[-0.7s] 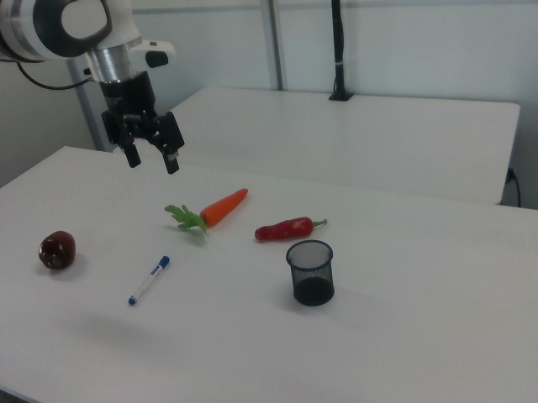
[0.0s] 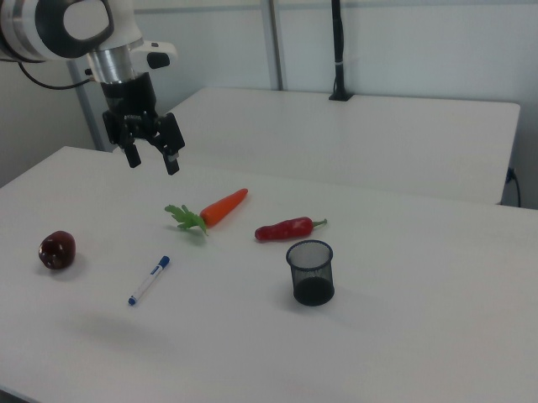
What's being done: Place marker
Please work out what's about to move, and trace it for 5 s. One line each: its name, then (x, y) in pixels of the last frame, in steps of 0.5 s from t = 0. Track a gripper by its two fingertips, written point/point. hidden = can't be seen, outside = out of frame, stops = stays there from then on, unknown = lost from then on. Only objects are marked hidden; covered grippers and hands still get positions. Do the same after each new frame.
white marker with blue cap: (149, 280) (149, 280) (149, 280) (149, 280) (148, 281) (148, 281) (147, 278) (142, 263) (138, 248) (155, 228) (172, 207)
gripper: (174, 172)/(139, 166) (172, 179)/(136, 174) (162, 206)/(127, 202) (163, 239)/(130, 235) (168, 264)/(139, 259) (167, 273)/(149, 270) (161, 272)/(153, 270) (161, 271)/(155, 270) (152, 242)/(146, 241) (136, 189)/(129, 189) (177, 191)/(171, 190)

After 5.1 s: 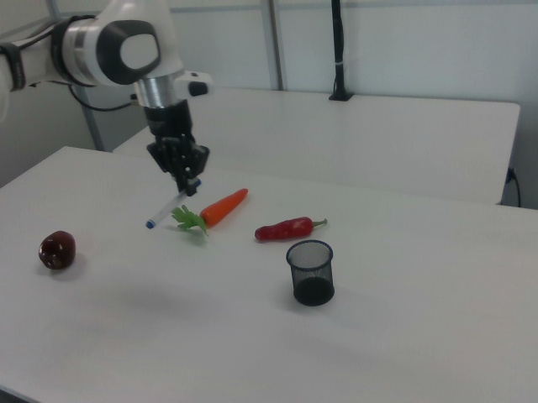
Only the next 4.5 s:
white marker with blue cap: (175, 203) (227, 198) (279, 193) (313, 199) (320, 222) (320, 229) (319, 239) (316, 254) (314, 264) (314, 264)
gripper: (193, 195)/(186, 193) (256, 203)/(249, 202) (304, 180)/(297, 179) (327, 180)/(321, 179) (334, 207)/(329, 205) (336, 217)/(331, 214) (337, 218)/(329, 215) (344, 218)/(315, 206) (323, 193)/(294, 183) (252, 175)/(223, 170)

